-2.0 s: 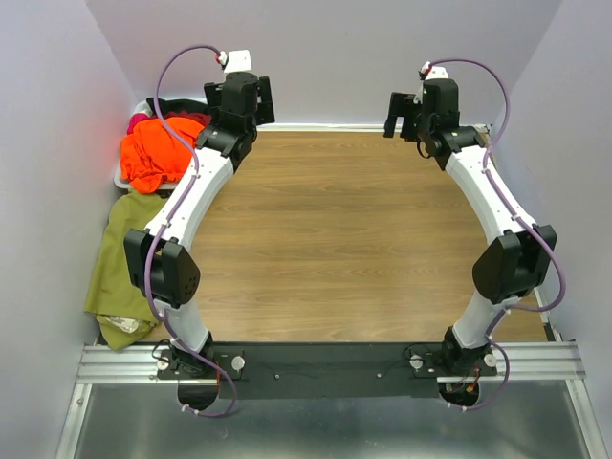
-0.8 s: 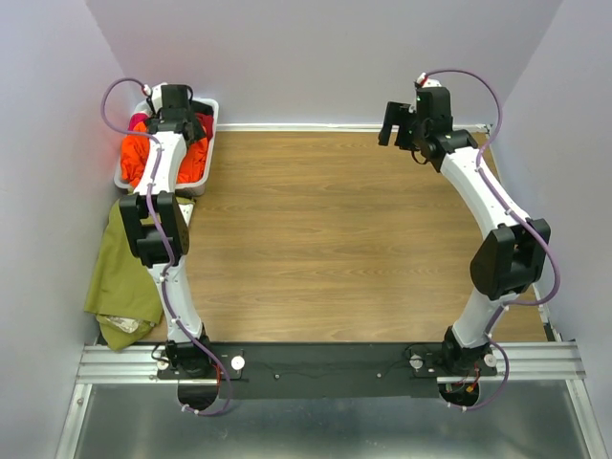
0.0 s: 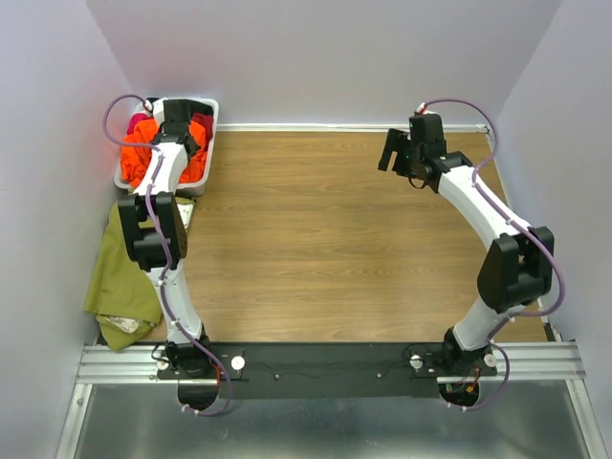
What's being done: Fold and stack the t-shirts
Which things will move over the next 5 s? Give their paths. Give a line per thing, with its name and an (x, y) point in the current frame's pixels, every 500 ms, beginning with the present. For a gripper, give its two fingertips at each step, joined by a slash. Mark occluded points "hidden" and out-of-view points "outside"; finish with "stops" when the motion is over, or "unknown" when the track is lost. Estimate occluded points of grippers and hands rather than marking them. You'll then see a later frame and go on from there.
orange t-shirt: (163, 155) (203, 145) (267, 132) (306, 167) (309, 203) (300, 199) (297, 202) (295, 195) (311, 186) (343, 200) (350, 198)
robot's left gripper: (183, 153)/(183, 153) (218, 117)/(218, 117) (255, 95)/(255, 95) (296, 132)/(296, 132) (300, 181)/(300, 181) (277, 174)/(277, 174) (264, 181)/(264, 181) (255, 176)/(255, 176) (245, 152)/(265, 145) (271, 178)/(292, 176) (312, 224)/(331, 229)
robot's right gripper: (381, 163)/(409, 169) (380, 156)/(410, 162) (389, 157)/(418, 165) (399, 165)/(431, 174) (382, 192)/(395, 194) (323, 214)/(341, 212) (305, 226)/(310, 225) (326, 204)/(326, 204) (358, 143)/(358, 143) (375, 134)/(375, 134) (386, 125)/(386, 125)

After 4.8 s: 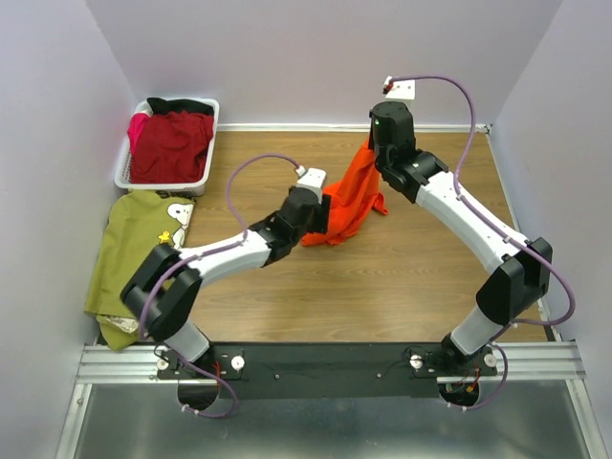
orange t-shirt: (348, 199) (354, 197) (348, 191) (337, 175) (321, 177) (339, 198) (344, 200) (343, 200) (342, 201) (339, 200) (332, 197)
robot's left gripper: (308, 209)/(328, 213) (317, 228)/(330, 232) (313, 219)/(313, 219) (277, 165)/(277, 165) (236, 148)/(236, 148) (301, 170)/(301, 170) (290, 170)/(306, 169) (274, 182)/(295, 179) (277, 199)/(287, 198) (282, 201)/(283, 201) (279, 200)/(279, 200)
robot's right gripper: (383, 126)/(383, 126) (390, 129)/(390, 129) (394, 134)/(394, 134) (433, 117)/(433, 117) (442, 134)/(442, 134) (419, 181)/(419, 181) (437, 187)/(437, 187) (441, 189)/(441, 189) (433, 194)/(433, 194) (430, 197)/(430, 197) (427, 190)/(437, 198)

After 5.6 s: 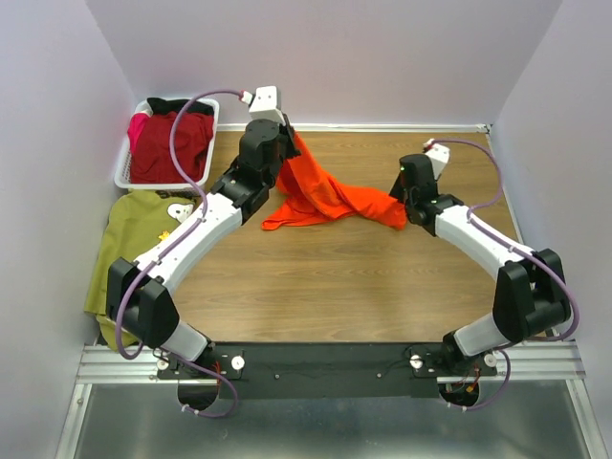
orange t-shirt: (323, 194) (315, 187) (314, 182) (310, 178) (307, 180) (317, 187) (325, 193) (343, 173) (356, 186) (356, 219) (357, 227)
robot's left gripper: (291, 127)/(291, 127) (299, 99)/(299, 99) (295, 76)/(295, 76) (286, 70)/(286, 70) (282, 70)/(282, 70) (261, 68)/(261, 68) (241, 63)/(241, 63) (235, 72)/(235, 72) (233, 141)/(233, 141) (244, 228)/(244, 228) (245, 236)/(245, 236)
robot's right gripper: (397, 185)/(413, 191) (341, 214)/(353, 212) (323, 229)/(334, 226) (317, 211)/(329, 209) (310, 207)/(324, 205) (343, 222)/(343, 222) (376, 221)/(376, 221) (431, 169)/(431, 169) (456, 156)/(456, 156) (444, 174)/(444, 174) (417, 195)/(417, 195)

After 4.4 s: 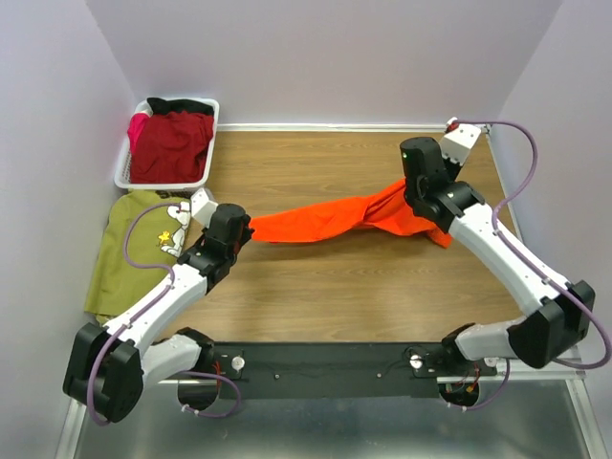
orange t-shirt: (356, 217) (357, 225) (358, 229) (358, 229) (358, 229) (358, 229) (357, 228) (355, 223) (354, 215) (353, 206) (352, 201)
robot's left gripper: (245, 222)/(245, 222) (246, 237)/(246, 237) (237, 232)/(250, 220) (283, 216)/(301, 214) (330, 220)/(346, 224) (350, 231)/(364, 237) (347, 225)/(347, 225) (331, 199)/(331, 199) (298, 151)/(298, 151) (257, 153)/(275, 149) (261, 202)/(274, 201)
robot's right gripper: (444, 168)/(444, 168) (421, 194)/(421, 194) (408, 193)/(408, 193) (403, 193)/(403, 193) (400, 194)/(400, 194) (399, 196)/(399, 196) (399, 199)/(399, 199) (399, 200)/(399, 200) (399, 201)/(399, 201) (411, 202)/(411, 202) (410, 201)/(410, 201)

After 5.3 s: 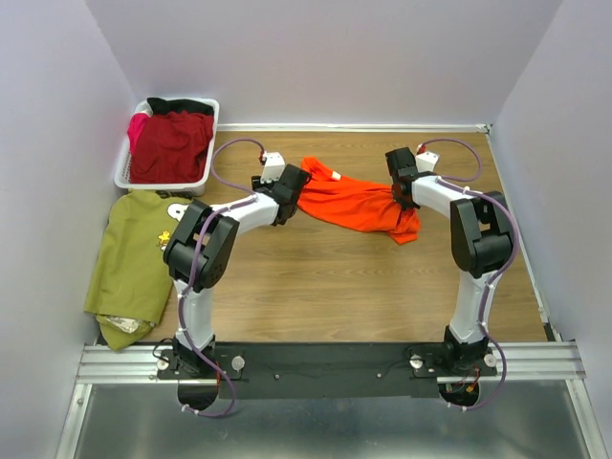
orange t-shirt: (352, 201) (352, 201) (351, 201) (351, 201) (350, 203) (344, 208) (334, 213) (326, 215) (325, 215) (329, 199) (328, 173)
robot's left gripper: (253, 202)/(265, 200) (248, 215)/(263, 213) (250, 216)/(266, 214) (257, 220)/(267, 218) (260, 222)/(260, 222) (244, 180)/(244, 180) (227, 175)/(227, 175) (228, 176)/(228, 176) (229, 177)/(229, 177) (212, 153)/(212, 153) (192, 102)/(192, 102)
robot's right gripper: (410, 201)/(410, 201) (409, 201)/(409, 201) (409, 201)/(409, 201) (409, 201)/(409, 201) (412, 201)/(412, 201) (424, 186)/(429, 188) (399, 198)/(410, 200) (375, 229)/(386, 231) (378, 236)/(378, 236) (407, 170)/(407, 170) (460, 103)/(460, 103)

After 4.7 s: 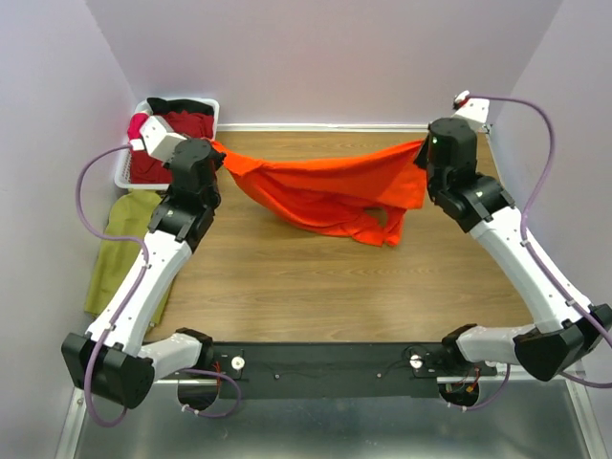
orange t-shirt: (331, 189) (326, 162) (324, 157) (334, 158) (348, 99) (326, 160) (318, 197) (318, 198) (318, 198) (318, 199) (326, 200)
robot's left gripper: (204, 140)/(204, 140) (187, 84)/(187, 84) (136, 75)/(136, 75) (205, 50)/(205, 50) (194, 1)/(194, 1) (218, 181)/(218, 181) (227, 224)/(227, 224) (230, 221)/(230, 221) (230, 221)/(231, 221) (236, 254)/(244, 248) (229, 258)/(239, 250)
robot's right gripper: (429, 142)/(429, 142) (470, 95)/(470, 95) (494, 94)/(494, 94) (475, 82)/(475, 82) (500, 55)/(500, 55) (424, 190)/(424, 190) (409, 252)/(409, 252) (414, 248)/(422, 253) (411, 249)/(419, 253) (413, 244)/(413, 244) (436, 239)/(436, 239)

